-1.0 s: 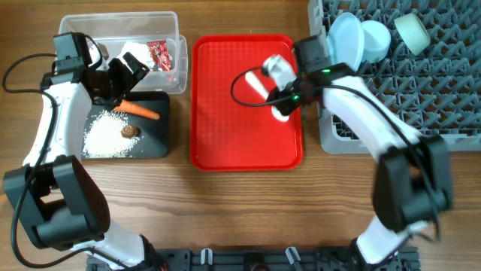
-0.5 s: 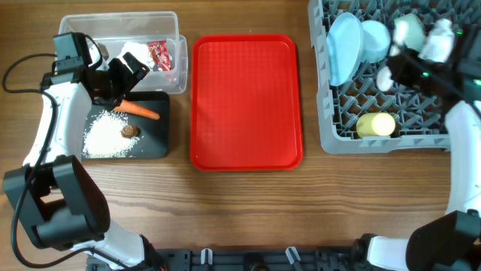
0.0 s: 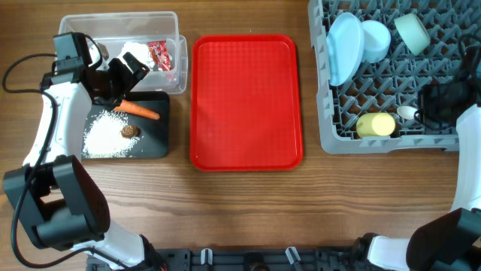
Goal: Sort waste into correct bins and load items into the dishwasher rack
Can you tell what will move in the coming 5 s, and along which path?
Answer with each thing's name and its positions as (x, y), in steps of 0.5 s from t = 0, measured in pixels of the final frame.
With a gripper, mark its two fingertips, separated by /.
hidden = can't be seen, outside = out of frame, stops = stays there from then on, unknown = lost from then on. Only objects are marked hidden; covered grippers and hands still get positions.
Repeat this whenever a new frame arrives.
white plastic spoon: (427, 115) (443, 109) (425, 131) (427, 139) stops
robot's left gripper: (126, 93)/(149, 70) (126, 93)/(149, 70) (126, 93)/(149, 70) (126, 93)/(149, 70) (126, 93)/(149, 70) (126, 93)/(149, 70) (126, 93)/(149, 70) (126, 93)/(149, 70) (126, 93)/(149, 70) (124, 85)/(148, 63) (139, 109)/(175, 109)
robot's right gripper: (424, 111)/(424, 114) (444, 103)/(445, 106) (431, 110)/(435, 125) (387, 64)/(415, 83) (343, 80)/(376, 75) (336, 76)/(376, 63) (311, 153)/(348, 132) (327, 145)/(367, 134) stops

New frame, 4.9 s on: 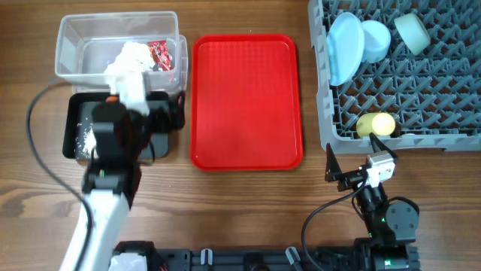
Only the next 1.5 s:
robot's left gripper: (147, 89)/(183, 90) (131, 135)/(168, 135) (122, 136)/(161, 137) (125, 144)/(162, 143)

